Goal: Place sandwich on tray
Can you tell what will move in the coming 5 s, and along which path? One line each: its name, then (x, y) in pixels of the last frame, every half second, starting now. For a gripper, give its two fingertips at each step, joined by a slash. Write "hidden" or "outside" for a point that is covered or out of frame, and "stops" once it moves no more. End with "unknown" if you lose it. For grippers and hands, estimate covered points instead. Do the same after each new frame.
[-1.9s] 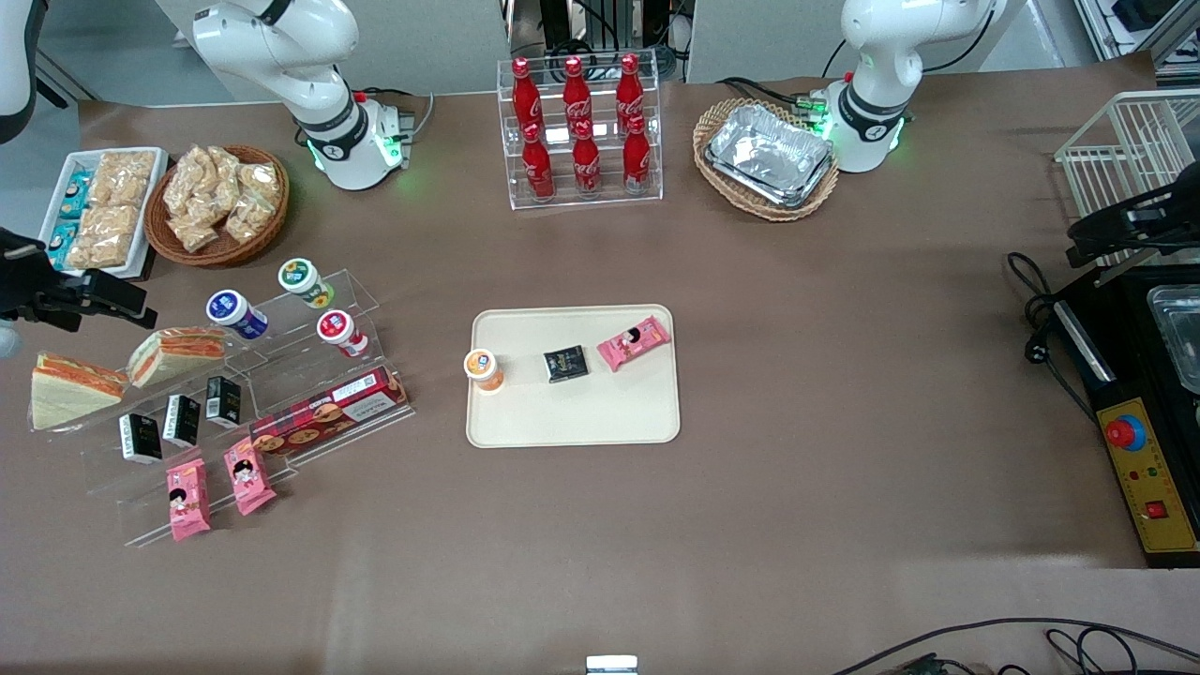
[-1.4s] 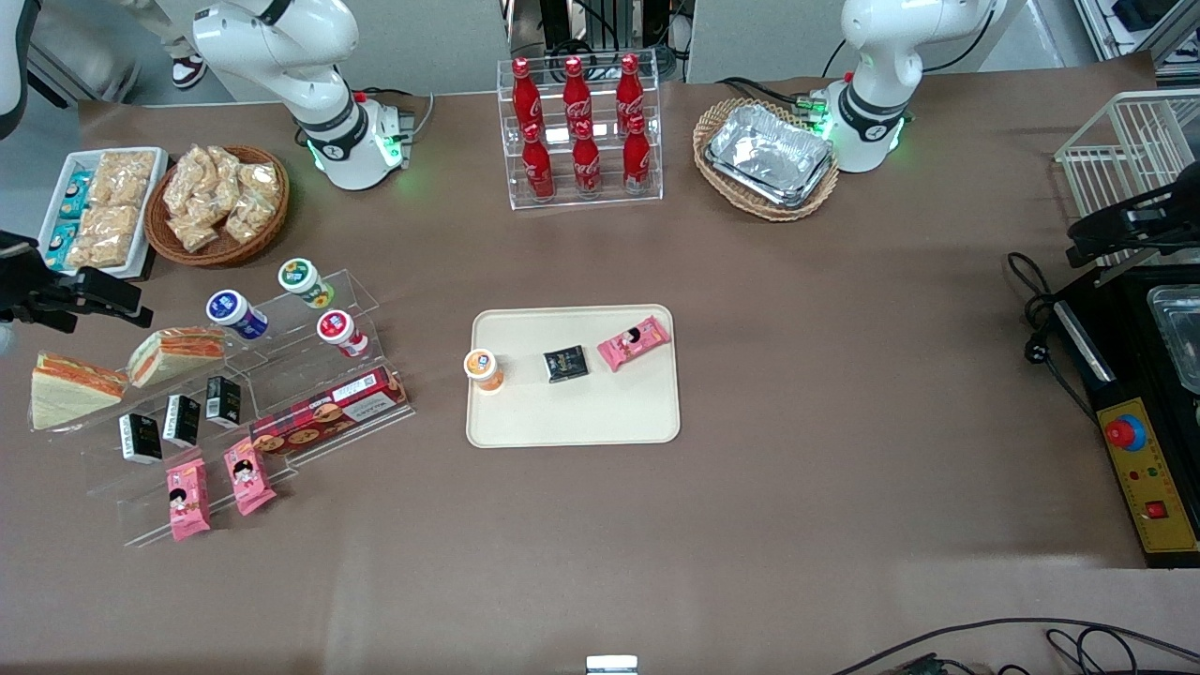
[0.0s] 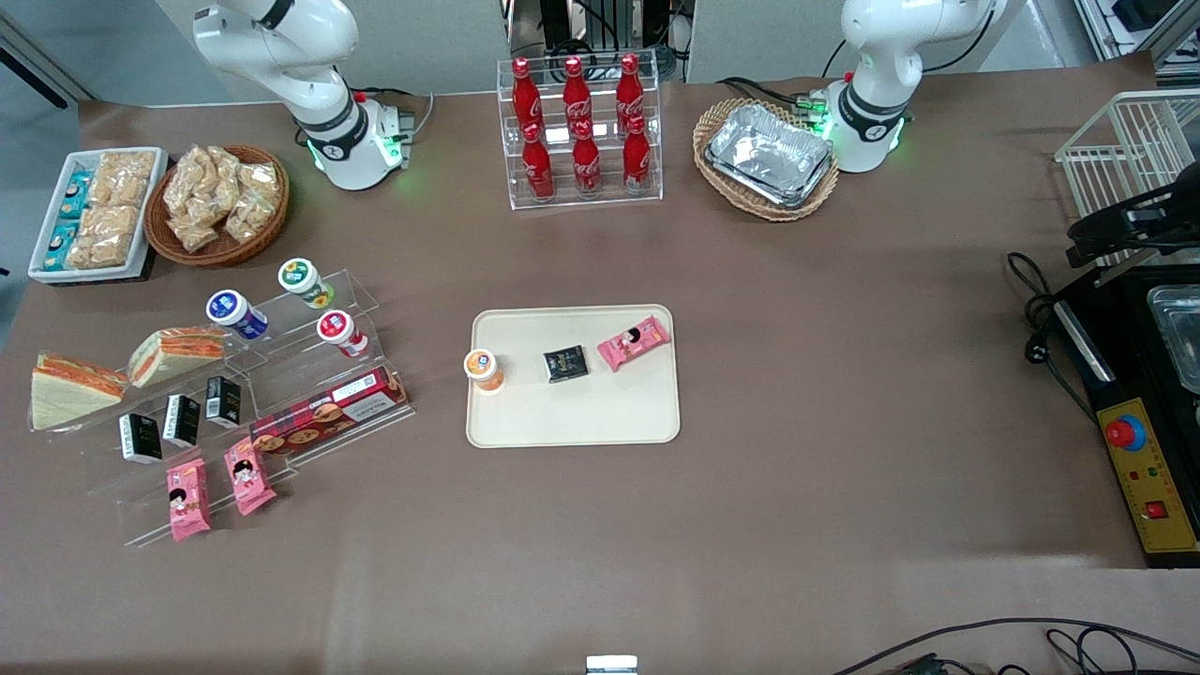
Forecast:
triangular wrapped sandwich: (73, 390) (73, 390) (73, 390) (73, 390) (69, 393) (65, 395) (42, 388) (76, 388) (172, 395) (335, 391) (458, 387)
gripper: outside/(2, 274) outside outside/(6, 325) (37, 389)/(43, 335) (62, 393)/(68, 351) (64, 389)/(67, 368) (15, 384)/(18, 373) (54, 382)/(58, 369) (163, 390)/(167, 377) (319, 381)/(323, 368) (453, 380)/(457, 368)

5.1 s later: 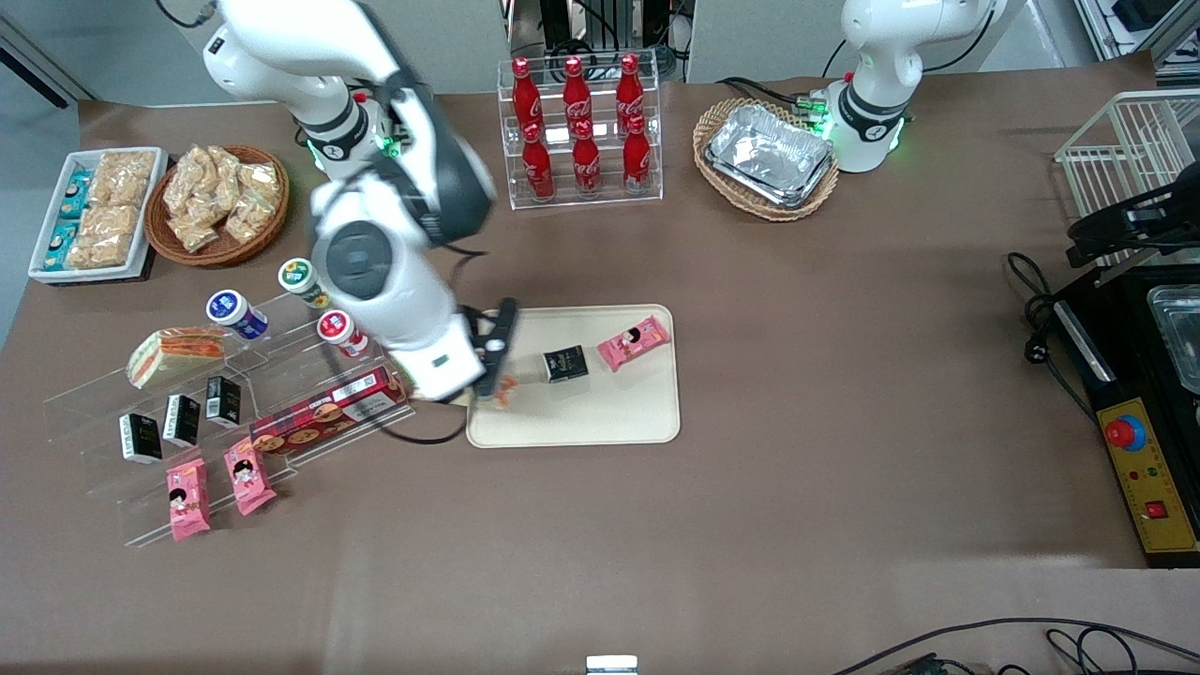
triangular wrapped sandwich: (476, 386) (527, 396) (554, 401) (568, 401) stops
gripper: (473, 380)/(477, 369) (545, 393)/(548, 383) (566, 398)/(569, 388) (581, 401)/(585, 387) (577, 420)/(591, 376) (579, 416)/(597, 367) (536, 384)/(559, 327) (403, 349)/(442, 287) (292, 313)/(351, 271) (297, 286)/(370, 286) (191, 315)/(261, 332)

